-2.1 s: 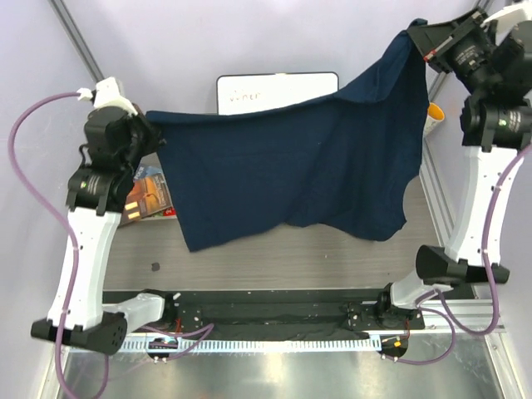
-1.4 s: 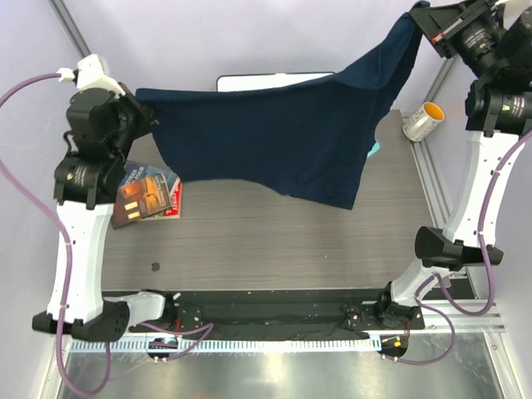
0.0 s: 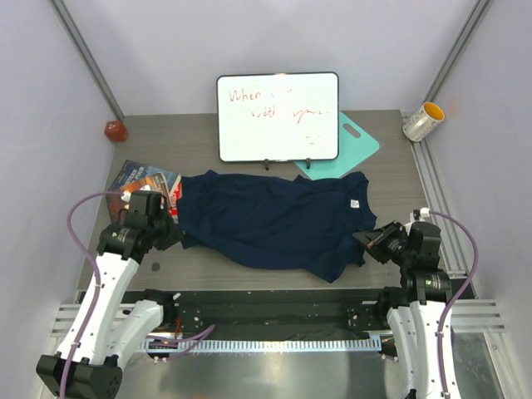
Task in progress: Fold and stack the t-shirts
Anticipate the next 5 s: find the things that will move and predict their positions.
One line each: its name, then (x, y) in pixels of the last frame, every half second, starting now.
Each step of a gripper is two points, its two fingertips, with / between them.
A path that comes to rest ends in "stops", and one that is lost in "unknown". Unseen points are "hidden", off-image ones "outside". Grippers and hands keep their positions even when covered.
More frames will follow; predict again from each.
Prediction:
navy blue t-shirt: (280, 220) (279, 227) (278, 230) (278, 227) (277, 220) (275, 217) (275, 217) (275, 217) (276, 213) (278, 207) (275, 213)
robot's left gripper: (182, 235)/(183, 235) (177, 256)/(177, 256) (175, 269)/(175, 269) (175, 267)/(175, 267) (175, 250)/(175, 250) (172, 248)/(172, 248) (186, 256)/(186, 256) (184, 261)/(185, 261) (193, 257)/(193, 257) (173, 237)/(173, 237) (177, 251)/(177, 251)
robot's right gripper: (355, 235)/(355, 235) (363, 246)/(363, 246) (359, 259)/(359, 259) (368, 240)/(368, 240) (370, 221)/(370, 221) (367, 203)/(367, 203) (367, 191)/(367, 191) (369, 193)/(369, 193) (376, 190)/(376, 190) (393, 174)/(393, 174) (384, 184)/(384, 184)

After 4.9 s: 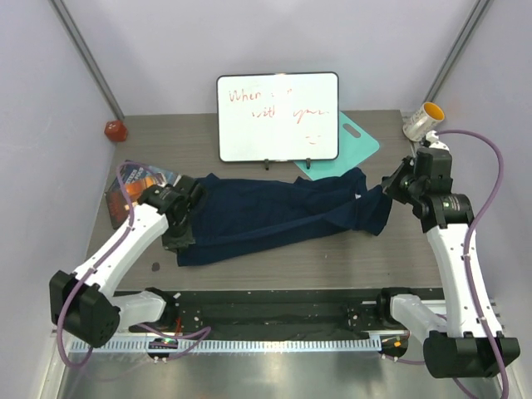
robot's left gripper: (178, 251)/(179, 251) (177, 246)/(177, 246) (179, 240)/(179, 240) (180, 237)/(181, 237) (179, 239)/(180, 239) (183, 229)/(184, 229) (183, 230)/(184, 230) (179, 240)/(180, 240) (179, 237)/(180, 237) (169, 230)/(182, 230) (188, 223)/(200, 222)
robot's right gripper: (386, 184)/(386, 184) (378, 184)/(378, 184) (365, 178)/(365, 178) (358, 189)/(358, 189) (359, 176)/(359, 176) (360, 177)/(360, 177) (358, 177)/(358, 177) (357, 177)/(357, 177) (357, 179)/(357, 179) (353, 176)/(354, 176) (344, 168)/(354, 172)

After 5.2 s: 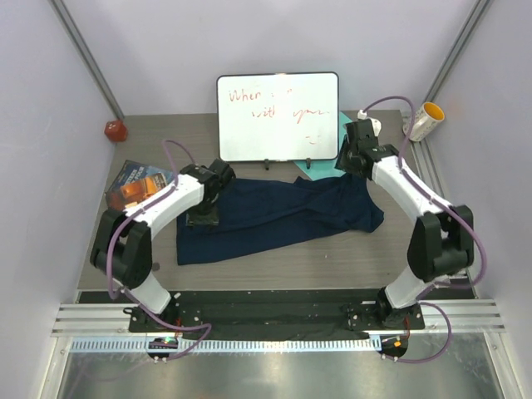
navy blue t-shirt: (271, 214) (271, 214) (271, 214) (270, 219) (268, 225) (266, 233) (263, 241) stops
robot's left gripper: (194, 229)/(206, 229) (216, 244)/(225, 246) (224, 248)/(224, 248) (225, 251)/(225, 251) (227, 263)/(227, 263) (222, 282)/(222, 282) stops
robot's right gripper: (341, 166)/(352, 169) (353, 197)/(355, 198) (351, 214)/(351, 214) (348, 214)/(348, 214) (359, 213)/(359, 213) (368, 217)/(368, 217) (365, 218)/(372, 223) (362, 234)/(371, 240) (363, 242)/(363, 242) (367, 226)/(367, 226) (366, 212)/(366, 212)

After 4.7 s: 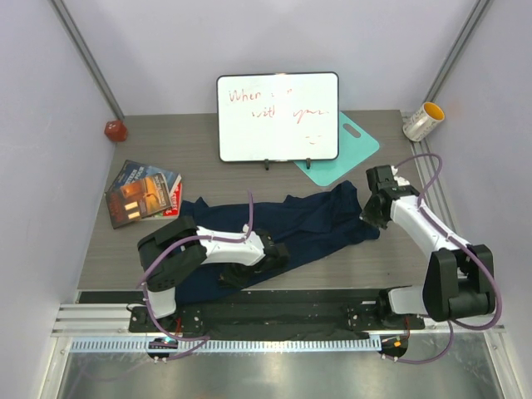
robot's left gripper: (219, 283)/(221, 284) (219, 284)/(221, 285) (219, 284)/(221, 285) (220, 283)/(222, 284) (249, 262)/(251, 263) (265, 254)/(268, 255) (271, 257)/(272, 258) (272, 259)/(272, 259) (272, 259)/(272, 259) (270, 260)/(270, 260) (269, 255)/(270, 255)
robot's right gripper: (369, 224)/(369, 224) (364, 209)/(364, 209) (358, 194)/(366, 198) (367, 199)/(380, 205) (366, 221)/(379, 227) (368, 222)/(382, 228) (374, 229)/(374, 229) (375, 224)/(375, 224) (375, 216)/(375, 216) (374, 211)/(374, 211) (389, 216)/(389, 216)

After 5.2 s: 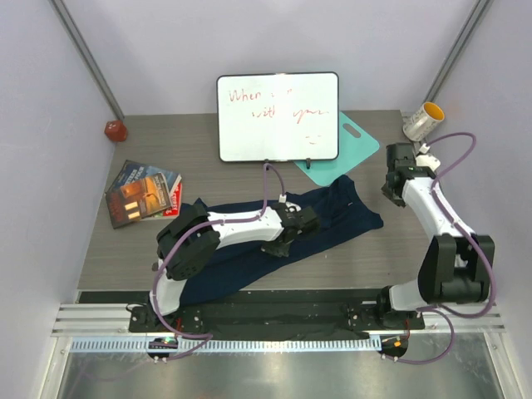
navy blue t-shirt: (263, 238) (264, 238) (264, 238) (265, 238) (266, 237) (269, 236) (268, 237) (264, 242) (266, 249) stops
robot's left gripper: (269, 253)/(269, 253) (269, 247)/(271, 248) (260, 241)/(261, 242) (260, 258)/(260, 258) (264, 258)/(264, 258) (271, 256)/(271, 256) (269, 255)/(269, 255) (265, 257)/(265, 257) (263, 256)/(263, 256) (261, 247)/(264, 247) (230, 235)/(238, 235)
robot's right gripper: (394, 198)/(397, 201) (359, 189)/(365, 193) (351, 216)/(351, 216) (356, 225)/(356, 225) (361, 231)/(362, 232) (354, 228)/(355, 229) (353, 230)/(353, 230) (339, 238)/(339, 238) (339, 261)/(339, 261) (330, 230)/(342, 233) (334, 219)/(352, 222)

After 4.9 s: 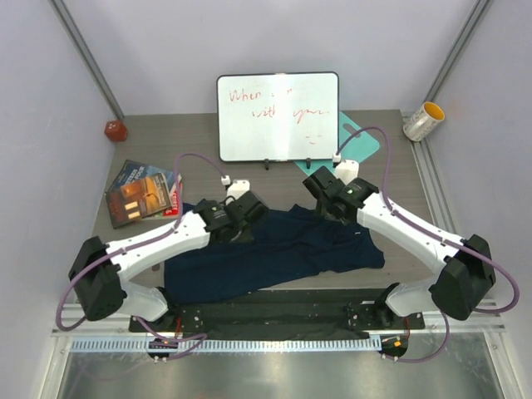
navy blue t-shirt: (266, 250) (266, 250) (266, 250) (266, 250) (266, 250) (272, 245) (278, 240) stops
robot's left gripper: (239, 234)/(246, 234) (223, 239)/(231, 238) (222, 241)/(229, 241) (221, 243)/(229, 242) (216, 242)/(224, 241) (192, 242)/(206, 238) (190, 244)/(203, 241) (190, 245)/(203, 241) (191, 244)/(205, 241) (193, 240)/(210, 235) (221, 216)/(237, 213)
robot's right gripper: (327, 211)/(345, 214) (324, 223)/(342, 226) (330, 221)/(348, 225) (338, 216)/(355, 220) (348, 216)/(348, 216) (358, 183)/(358, 183) (355, 184)/(362, 187) (349, 196)/(358, 198) (338, 194)/(350, 196) (336, 190)/(350, 194) (327, 180)/(342, 185)

